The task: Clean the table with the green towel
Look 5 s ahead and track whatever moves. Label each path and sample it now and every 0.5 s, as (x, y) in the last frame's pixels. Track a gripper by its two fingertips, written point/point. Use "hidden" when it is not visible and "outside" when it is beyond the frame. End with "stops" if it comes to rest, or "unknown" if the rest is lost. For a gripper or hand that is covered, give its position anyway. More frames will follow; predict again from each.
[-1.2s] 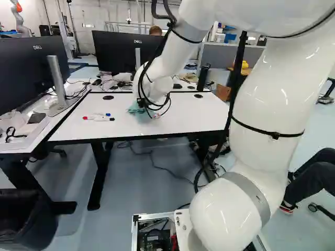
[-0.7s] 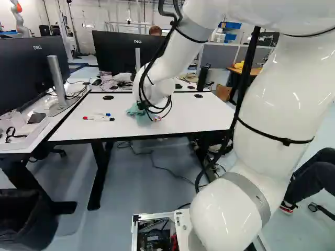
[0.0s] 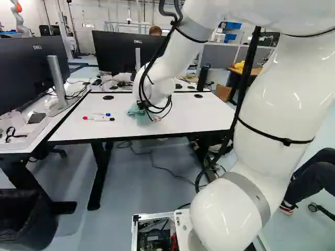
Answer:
green towel: (143, 111) (146, 106) (154, 107) (157, 111) (159, 115) (162, 119) stops
robot's right gripper: (141, 109)/(143, 109) (144, 104)/(146, 104) (153, 105)/(155, 105) (161, 106)/(163, 106) (156, 106)/(169, 106) (152, 106)/(174, 106) (153, 106)/(174, 106) (156, 107)/(177, 107) (161, 109)/(182, 109) (167, 112)/(189, 111) (170, 114)/(193, 113)

